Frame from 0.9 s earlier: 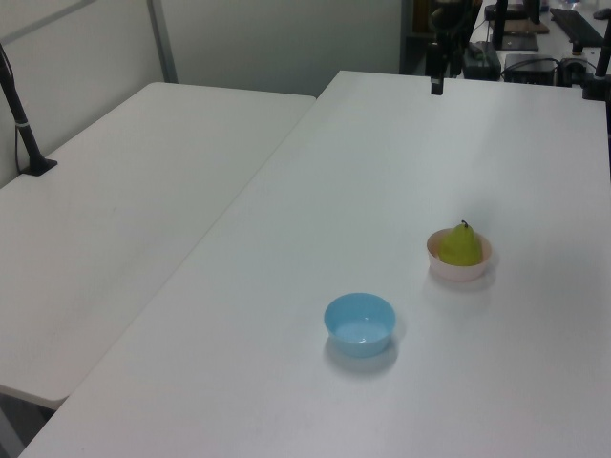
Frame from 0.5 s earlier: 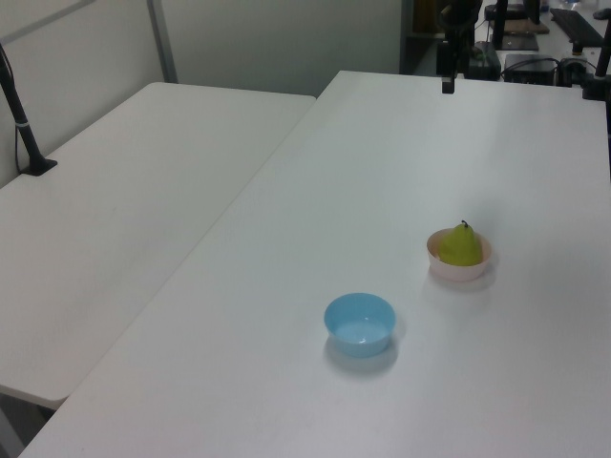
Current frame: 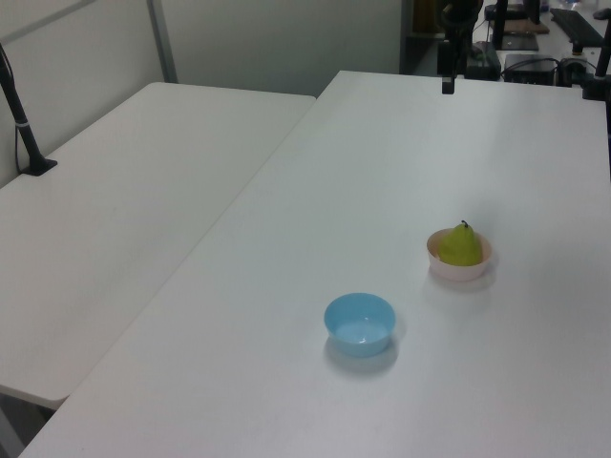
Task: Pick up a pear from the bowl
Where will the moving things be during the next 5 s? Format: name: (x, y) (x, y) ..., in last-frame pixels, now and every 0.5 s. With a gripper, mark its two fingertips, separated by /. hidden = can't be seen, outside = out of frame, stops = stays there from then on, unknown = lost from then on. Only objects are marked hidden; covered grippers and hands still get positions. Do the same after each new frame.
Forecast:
green pear: (460, 247) (460, 247) (460, 247) (460, 247) (459, 248) (460, 249) (464, 228) (455, 180) (446, 162) (436, 191) (432, 195)
gripper: (460, 75)/(449, 94) (445, 96)/(439, 117) (452, 155)/(457, 180) (452, 209)/(462, 237) (446, 232)/(457, 260) (447, 240)/(456, 262) (449, 219)/(458, 241) (444, 172)/(448, 191) (440, 152)/(439, 167) (428, 186)/(427, 203) (421, 162)/(416, 186)

